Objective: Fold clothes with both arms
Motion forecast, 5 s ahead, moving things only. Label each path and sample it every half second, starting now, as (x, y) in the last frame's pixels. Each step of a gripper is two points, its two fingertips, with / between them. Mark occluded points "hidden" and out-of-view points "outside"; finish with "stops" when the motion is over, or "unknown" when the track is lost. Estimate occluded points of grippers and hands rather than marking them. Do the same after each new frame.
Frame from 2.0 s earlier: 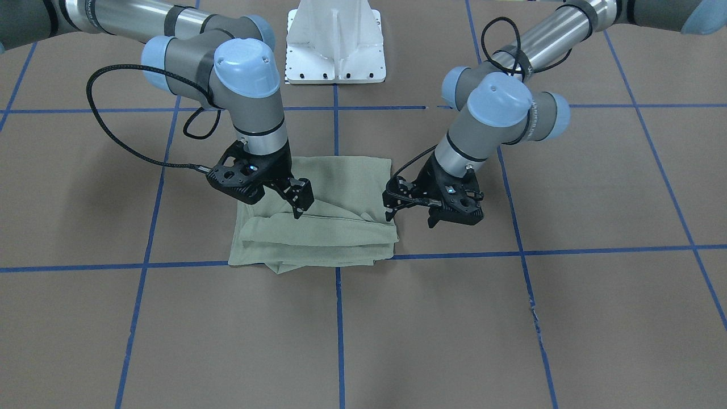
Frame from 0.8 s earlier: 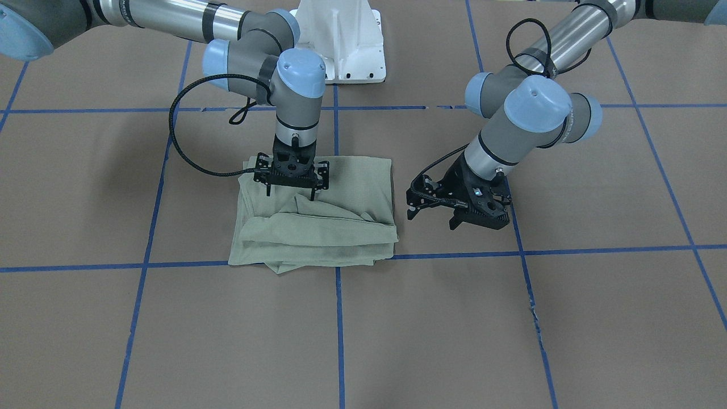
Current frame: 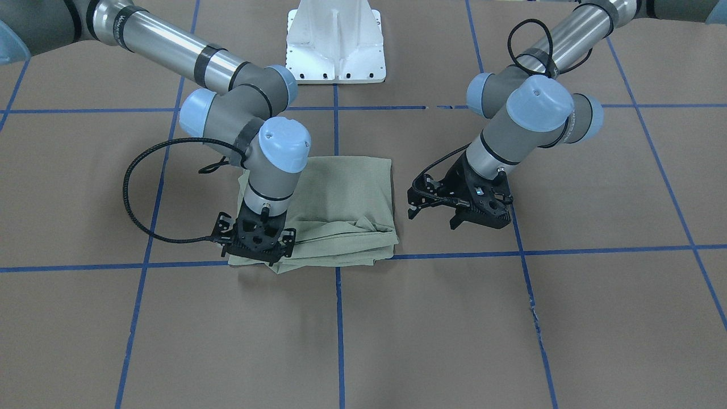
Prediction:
robot's left gripper: (449, 227)/(410, 217) (448, 226)/(410, 216) (449, 227)/(410, 216) (449, 227)/(410, 217) (449, 226)/(410, 216) (448, 226)/(410, 216) (447, 224)/(408, 213) (436, 219)/(398, 210) (403, 208)/(366, 203) (396, 227)/(357, 226) (409, 255)/(369, 257)
robot's right gripper: (268, 264)/(225, 255) (251, 286)/(203, 278) (302, 230)/(258, 228) (302, 212)/(261, 211) (295, 216)/(255, 215) (278, 241)/(236, 238) (253, 285)/(207, 278) (220, 321)/(168, 316) stops

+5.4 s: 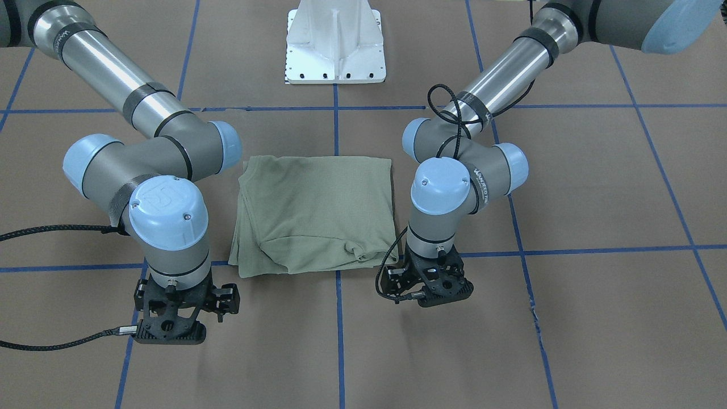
robot's left gripper: (437, 291)/(395, 299) (465, 300)/(419, 302) (593, 275)/(537, 264) outside/(694, 225) outside/(725, 174) outside outside outside stops
robot's right gripper: (219, 317)/(167, 316) (214, 308)/(161, 310) (104, 298)/(43, 310) outside outside outside stops

